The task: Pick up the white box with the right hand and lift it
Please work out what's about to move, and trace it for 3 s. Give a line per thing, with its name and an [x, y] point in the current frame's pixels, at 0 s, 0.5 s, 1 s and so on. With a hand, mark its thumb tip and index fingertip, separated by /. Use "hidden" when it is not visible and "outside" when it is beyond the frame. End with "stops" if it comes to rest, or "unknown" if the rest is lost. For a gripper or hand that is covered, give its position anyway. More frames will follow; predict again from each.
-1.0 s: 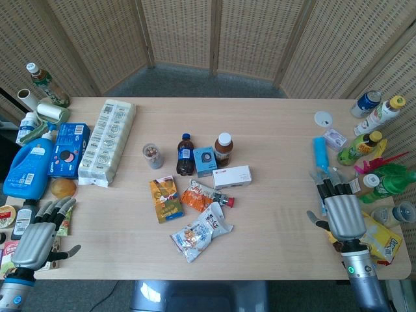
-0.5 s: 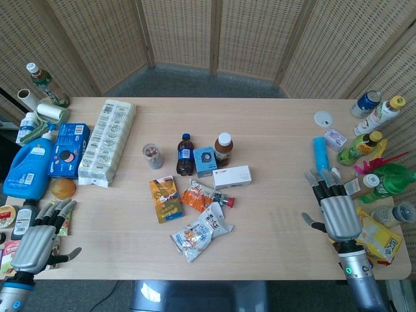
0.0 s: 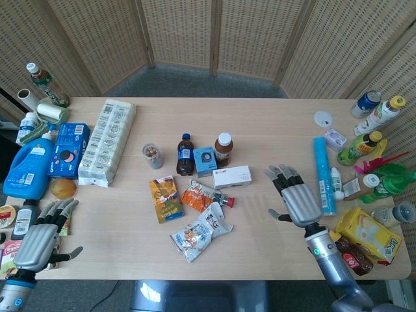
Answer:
white box: [232, 177] [232, 177] [232, 177] [231, 176] [237, 182] [247, 171] [252, 156]
left robot hand: [83, 248]/[78, 201] [77, 247]/[72, 201] [75, 246]/[70, 201] [75, 246]/[70, 200] [76, 247]/[70, 201] [77, 251]/[72, 204] [75, 254]/[69, 208]
right robot hand: [270, 211]/[265, 170] [233, 201]/[224, 164] [230, 196]/[222, 161] [233, 193]/[227, 157] [239, 192]/[236, 168] [248, 183]/[248, 157] [251, 170]/[254, 140]

